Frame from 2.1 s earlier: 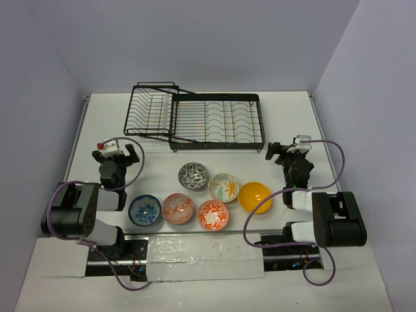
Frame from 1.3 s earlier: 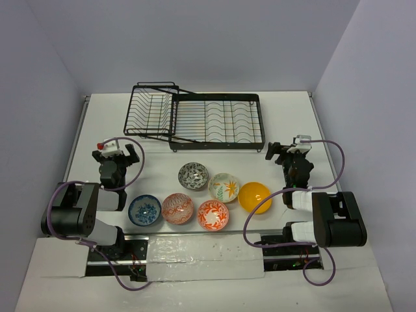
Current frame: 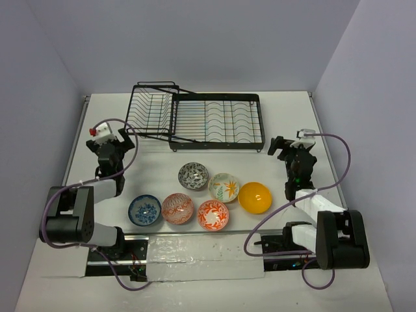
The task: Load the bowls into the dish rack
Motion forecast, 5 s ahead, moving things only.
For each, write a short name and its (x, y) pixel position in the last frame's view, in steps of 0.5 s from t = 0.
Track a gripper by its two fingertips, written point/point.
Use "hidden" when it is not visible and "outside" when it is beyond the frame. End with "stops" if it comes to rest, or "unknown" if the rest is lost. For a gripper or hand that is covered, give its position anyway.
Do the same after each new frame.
robot's left gripper: (105, 140)/(126, 133) (92, 132)/(113, 121) (95, 116)/(117, 105) (104, 128)/(126, 117) (109, 127)/(130, 117) (111, 140)/(132, 129) (109, 146)/(129, 135) (107, 153)/(128, 141) (108, 156)/(129, 144) (107, 159)/(128, 148) (107, 161)/(128, 149)
robot's right gripper: (272, 138)/(293, 141) (271, 132)/(291, 136) (268, 113)/(290, 115) (253, 126)/(271, 128) (251, 135)/(269, 136) (227, 144)/(242, 140) (211, 164)/(223, 158) (208, 170)/(219, 164) (200, 168)/(211, 163) (198, 173)/(208, 168) (198, 172)/(205, 169)

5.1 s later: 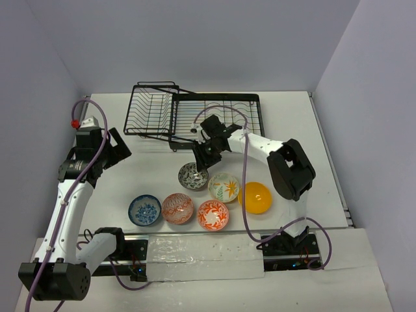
black-and-white patterned bowl: (193, 176) (193, 176) (193, 176) (190, 173) (187, 165) (187, 155) (203, 133) (218, 102) (221, 96) (222, 92) (219, 94)
robot's right gripper: (197, 171)/(205, 168) (198, 167)/(202, 165) (199, 167)/(202, 166) (200, 168)/(201, 168) (202, 167)/(203, 166) (195, 146)/(195, 146) (214, 121)/(215, 121) (230, 88)/(231, 88) (230, 90)/(231, 90) (225, 80)/(225, 79) (224, 87)/(224, 86)

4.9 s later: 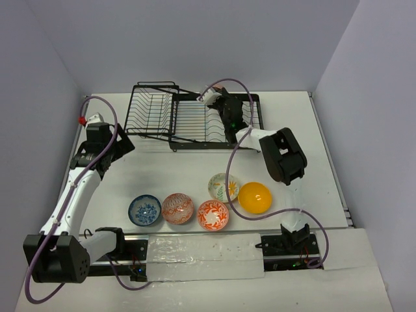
black-and-white patterned bowl: (220, 95) (216, 93) (216, 96) (217, 99) (217, 98) (216, 98) (216, 99) (214, 102) stops
robot's right gripper: (222, 87)/(223, 87) (225, 87)/(225, 86) (224, 91)/(224, 90) (225, 93)/(225, 93) (224, 93)/(225, 92) (224, 92)/(224, 92) (223, 94)/(223, 94) (221, 97)/(222, 97) (219, 100)/(224, 96) (215, 103)/(229, 91) (214, 92)/(232, 81)

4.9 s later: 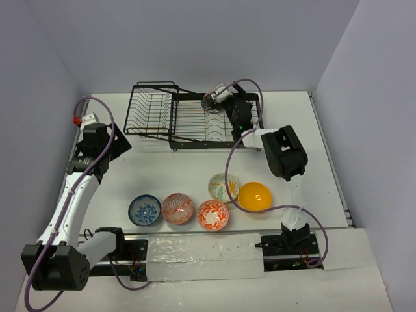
cream bowl with orange flower: (224, 187) (224, 187) (224, 187) (224, 187) (224, 187) (224, 187) (224, 187) (224, 187) (223, 187) (220, 182) (219, 175)
robot's right gripper: (215, 92)/(233, 81) (190, 97)/(210, 85) (203, 119)/(222, 113) (221, 175)/(237, 171) (221, 182)/(236, 180) (227, 179)/(241, 177) (228, 183)/(238, 182) (231, 183)/(236, 183) (232, 183)/(235, 183) (232, 178)/(232, 178) (231, 172)/(231, 171)

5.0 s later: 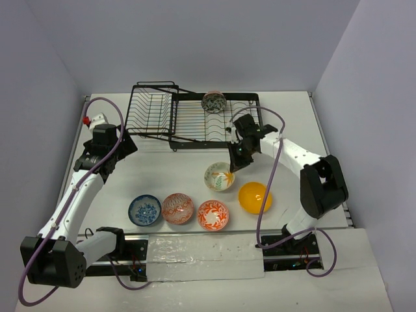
cream bowl with orange flower: (219, 176) (223, 141) (224, 113) (223, 101) (217, 99) (214, 102) (215, 103) (216, 104) (216, 106) stops
robot's right gripper: (231, 171)/(231, 171) (227, 129)/(227, 128) (237, 103)/(237, 102) (230, 92)/(230, 92) (221, 94)/(221, 94) (220, 99)/(220, 99) (223, 100)/(223, 100) (224, 100)/(224, 100) (224, 102)/(224, 102) stops

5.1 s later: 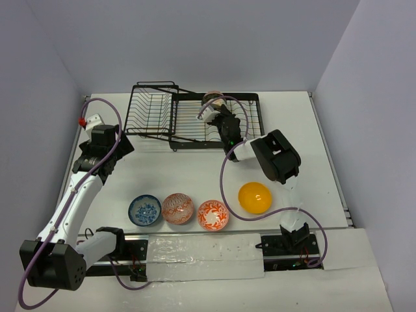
robot's right gripper: (222, 104)/(222, 104) (222, 105)/(223, 104) (221, 107)/(225, 104) (220, 110)/(227, 104) (217, 112)/(232, 100) (211, 117)/(231, 106) (199, 154)/(218, 145) (201, 196)/(216, 187) (195, 203)/(208, 195) (185, 202)/(198, 194) (186, 206)/(195, 201)

